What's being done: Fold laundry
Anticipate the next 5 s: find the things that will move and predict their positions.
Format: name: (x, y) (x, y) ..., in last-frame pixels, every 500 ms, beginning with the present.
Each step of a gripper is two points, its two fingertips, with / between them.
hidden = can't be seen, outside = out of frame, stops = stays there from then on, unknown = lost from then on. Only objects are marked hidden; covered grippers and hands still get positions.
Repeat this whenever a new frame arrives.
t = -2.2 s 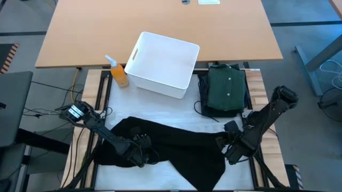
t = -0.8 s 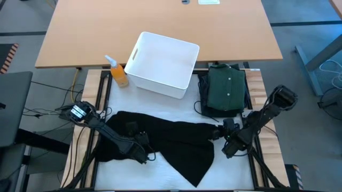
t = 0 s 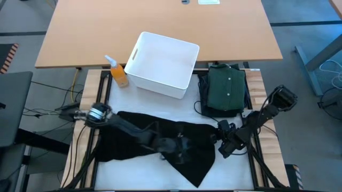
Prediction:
black trousers: (159, 141) (159, 142) (160, 143) (161, 144) (165, 145) (168, 145) stops
left gripper: (190, 143)/(189, 151) (205, 151)/(201, 158) (196, 156)/(192, 163) (187, 160)/(183, 167) (167, 154)/(164, 162) (144, 150)/(142, 158) (137, 150)/(136, 158) (137, 149)/(136, 157) (138, 149)/(137, 155) stops
right gripper: (208, 135)/(208, 138) (211, 139)/(210, 141) (211, 142)/(210, 144) (211, 145)/(210, 147) (216, 145)/(215, 147) (209, 164)/(208, 171) (201, 181)/(202, 188) (201, 187)/(203, 191) (201, 189)/(203, 191) (199, 189)/(201, 191) (197, 189)/(199, 191)

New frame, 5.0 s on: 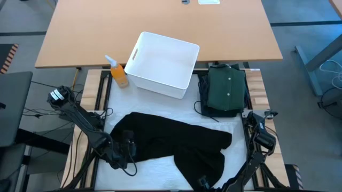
left gripper: (138, 150)/(138, 154) (139, 150)/(139, 152) (139, 148)/(139, 150) (139, 147)/(139, 149) (141, 148)/(141, 150) (144, 146)/(144, 148) (138, 143)/(139, 145) (118, 156)/(118, 158) (111, 161)/(111, 163) (124, 149)/(124, 151) (137, 140)/(138, 142)
right gripper: (197, 189)/(199, 191) (197, 189)/(199, 191) (202, 189)/(203, 191) (206, 189)/(207, 191) (206, 188)/(207, 190) (206, 188)/(207, 190) (217, 189)/(217, 191) outside (234, 176)/(234, 178) (223, 173)/(223, 175) (211, 170)/(210, 172)

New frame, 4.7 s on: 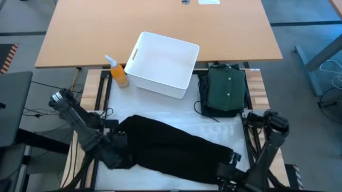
black trousers: (166, 151) (167, 150) (169, 148) (169, 148) (169, 148) (170, 148) (173, 151) (176, 152) (182, 154) (190, 157) (190, 157)
left gripper: (130, 143)/(130, 146) (140, 138)/(141, 141) (142, 134)/(143, 139) (131, 138)/(132, 146) (134, 148)/(134, 156) (133, 152)/(133, 155) (130, 153)/(130, 155) (129, 151)/(130, 155) (128, 150)/(128, 156) (134, 150)/(133, 158) (144, 148)/(142, 156)
right gripper: (216, 171)/(216, 173) (211, 167)/(210, 169) (219, 157)/(218, 159) (222, 152)/(220, 158) (191, 166)/(191, 174) (196, 172)/(196, 175) (218, 172)/(218, 174) (227, 170)/(227, 172) (214, 171)/(214, 173) (221, 167)/(221, 170) (214, 157)/(211, 164)

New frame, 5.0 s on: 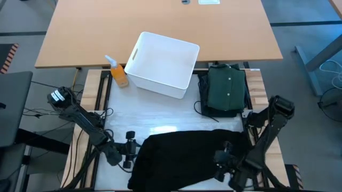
black trousers: (190, 157) (190, 157) (188, 157) (182, 156) (181, 155) (181, 155) (182, 155) (182, 155) (182, 154) (181, 153) (179, 151)
left gripper: (144, 148)/(142, 156) (146, 149)/(145, 153) (143, 148)/(143, 150) (132, 142)/(132, 145) (129, 139)/(129, 141) (132, 140)/(132, 142) (134, 141)/(134, 143) (136, 140)/(136, 142) (137, 138)/(137, 140) (132, 136)/(132, 138) (126, 130)/(126, 132)
right gripper: (214, 157)/(212, 165) (204, 151)/(202, 158) (191, 158)/(190, 165) (191, 162)/(192, 168) (193, 163)/(194, 166) (193, 163)/(194, 166) (193, 163)/(193, 166) (194, 160)/(195, 163) (196, 156)/(196, 159) (195, 148)/(195, 151) (197, 147)/(197, 149)

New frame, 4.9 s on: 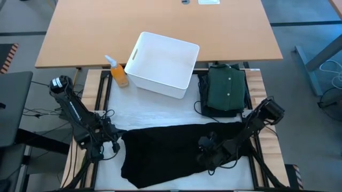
black trousers: (180, 151) (178, 150) (179, 148) (180, 146) (181, 144) (181, 144) (182, 144) (182, 145) (183, 148) stops
left gripper: (127, 131)/(127, 133) (125, 127)/(125, 130) (123, 129)/(123, 131) (120, 132)/(121, 134) (118, 132)/(119, 135) (128, 129)/(128, 134) (144, 129)/(143, 135) (146, 135)/(146, 137) (145, 145)/(144, 147) (144, 150)/(143, 152) (148, 140)/(148, 142)
right gripper: (197, 147)/(197, 149) (198, 146)/(198, 148) (202, 143)/(202, 146) (191, 134)/(191, 137) (190, 131)/(190, 134) (188, 137)/(188, 143) (188, 153)/(188, 159) (190, 155)/(190, 158) (191, 153)/(191, 156) (191, 151)/(191, 154) (180, 148)/(179, 154)

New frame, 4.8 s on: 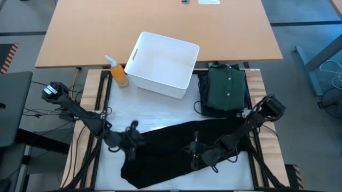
left gripper: (146, 143)/(146, 145) (150, 135)/(150, 137) (154, 129)/(154, 131) (156, 129)/(156, 131) (156, 129)/(156, 131) (156, 129)/(156, 131) (156, 129)/(156, 131) (154, 130)/(154, 132) (153, 131)/(153, 133) (143, 147)/(143, 150) (141, 163)/(139, 165)
right gripper: (184, 148)/(183, 153) (173, 149)/(172, 155) (165, 151)/(162, 156) (160, 151)/(157, 155) (159, 150)/(157, 154) (158, 150)/(156, 154) (159, 150)/(157, 152) (156, 145)/(155, 147) (160, 145)/(159, 147) (170, 157)/(170, 159) (174, 159)/(174, 161)

